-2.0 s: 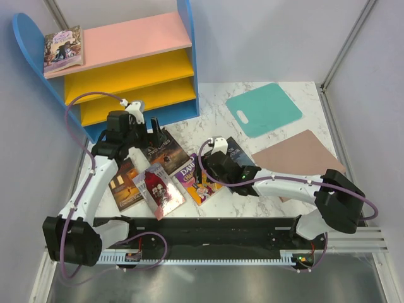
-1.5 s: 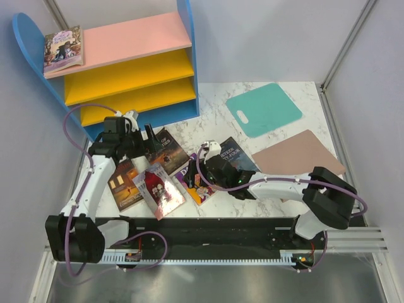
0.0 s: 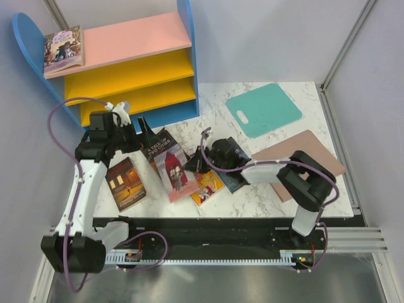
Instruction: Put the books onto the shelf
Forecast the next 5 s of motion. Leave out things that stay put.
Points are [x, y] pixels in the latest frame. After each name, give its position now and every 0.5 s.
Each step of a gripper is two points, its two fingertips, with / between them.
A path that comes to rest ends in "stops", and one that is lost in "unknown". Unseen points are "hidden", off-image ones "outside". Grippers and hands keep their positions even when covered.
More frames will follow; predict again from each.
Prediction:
pink book with red curtain cover: [176, 173] [178, 159] [180, 145] [182, 131] [176, 134] [174, 85] [172, 34] [161, 14] [156, 19] [161, 26] [159, 36]
robot's left gripper: [143, 145]/[160, 140] [161, 152]/[171, 152] [168, 152]/[174, 153] [171, 153]/[174, 154] [174, 153]/[174, 153] [171, 110]/[171, 110] [169, 58]/[169, 58] [158, 31]/[158, 31] [155, 32]/[155, 30] [155, 35]/[153, 18] [156, 47]/[154, 27]
robot's right gripper: [183, 168]/[183, 168] [202, 134]/[202, 134] [199, 130]/[199, 130] [194, 127]/[194, 127] [187, 130]/[188, 130] [202, 138]/[213, 138] [196, 182]/[211, 178] [202, 187]/[218, 182] [202, 190]/[218, 185] stops

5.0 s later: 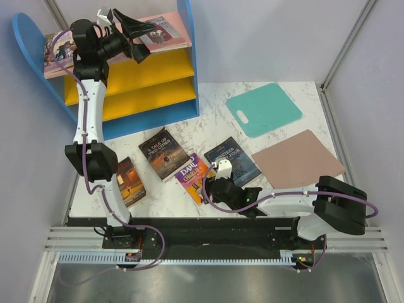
pink book with red curtain cover: [160, 35] [157, 45] [154, 45] [149, 40] [153, 28] [157, 29] [157, 34] [155, 37] [153, 40] stops
robot's left gripper: [156, 46]/[154, 27] [153, 63]/[154, 46] [155, 76]/[157, 65] [153, 66]/[153, 66] [153, 39]/[153, 39] [157, 48]/[157, 44] [152, 48]/[151, 29] [147, 55]/[146, 33] [145, 62]/[148, 43] [138, 76]/[146, 59] [149, 76]/[149, 76]

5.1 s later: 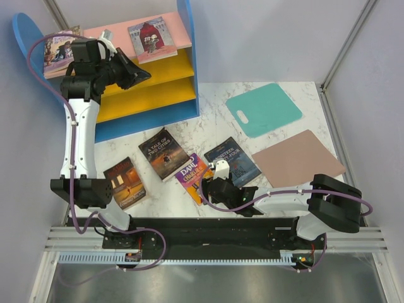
robot's left gripper: [150, 75]/[150, 75] [152, 70]/[152, 70] [156, 64]/[156, 64] [157, 62]/[157, 62] [171, 61]/[171, 61] [183, 72]/[183, 72] [165, 157]/[177, 153] [157, 179]/[172, 168] [157, 191]/[169, 177] [166, 182]/[173, 170] [163, 180]/[167, 170]
robot's right gripper: [202, 192]/[218, 187] [202, 192]/[218, 187] [201, 192]/[218, 187] [201, 192]/[218, 187] [201, 192]/[217, 187] [201, 192]/[218, 186] [197, 172]/[213, 170] [183, 170]/[194, 173] [182, 163]/[189, 168] [187, 164]/[193, 170] [187, 164]/[193, 170]

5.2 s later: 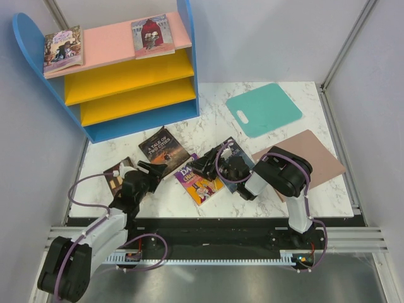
dark A Tale of Two Cities book: [165, 152] [167, 150] [171, 146] [178, 142] [181, 146] [178, 154] [178, 154] [179, 153] [179, 151] [180, 147] [184, 132]
robot's left gripper: [160, 176]/[165, 164] [168, 172]/[172, 161] [170, 164]/[170, 164] [174, 158]/[174, 158] [176, 164]/[176, 163] [173, 174]/[174, 173] [173, 178]/[177, 172] [174, 172]/[178, 167] [176, 171]/[179, 167] [177, 167]/[178, 166] [177, 148]/[179, 147]
robot's right gripper: [187, 164]/[193, 171] [188, 165]/[194, 171] [188, 164]/[194, 171] [190, 163]/[194, 171] [189, 161]/[192, 170] [192, 172]/[192, 172] [192, 171]/[192, 172] [192, 172]/[192, 172] [191, 171]/[191, 172] [189, 169]/[191, 173] [185, 175]/[191, 182]

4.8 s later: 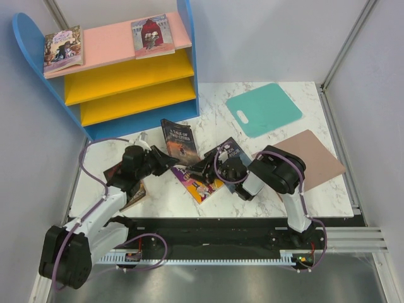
dark A Tale of Two Cities book: [181, 144] [186, 122] [185, 109] [177, 96] [170, 91] [162, 86] [156, 80] [156, 68] [164, 64] [170, 60] [170, 57]
robot's left gripper: [177, 161]/[178, 159] [178, 144]/[179, 143] [175, 130]/[177, 129] [168, 115]/[168, 114] [165, 109]/[165, 108] [150, 102]/[150, 101] [145, 98]/[144, 96] [143, 81]/[142, 79] [152, 78]/[151, 76] [159, 73]/[158, 71] [160, 68]/[159, 66]
robot's right gripper: [186, 169]/[190, 176] [186, 176]/[191, 182] [186, 177]/[190, 183] [184, 177]/[188, 183] stops

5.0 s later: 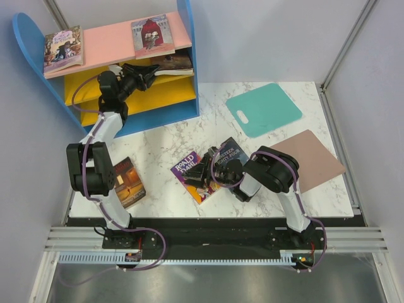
robot's left gripper: [160, 68]/[159, 66] [161, 72]/[160, 65] [158, 81]/[158, 65] [151, 92]/[156, 76] [157, 89]/[157, 89] [166, 89]/[166, 89] [163, 86]/[163, 86] [159, 85]/[159, 85] [156, 85]/[156, 85] [159, 113]/[160, 113] [171, 185]/[177, 178]
robot's right gripper: [182, 176]/[185, 183] [182, 176]/[185, 183] [182, 176]/[185, 182] [183, 178]/[187, 183] [183, 178]/[187, 183] [183, 178]/[187, 183] [183, 178]/[187, 183] [183, 178]/[187, 183] [183, 178]/[187, 183] [186, 178]/[191, 182] [194, 173]/[207, 174]

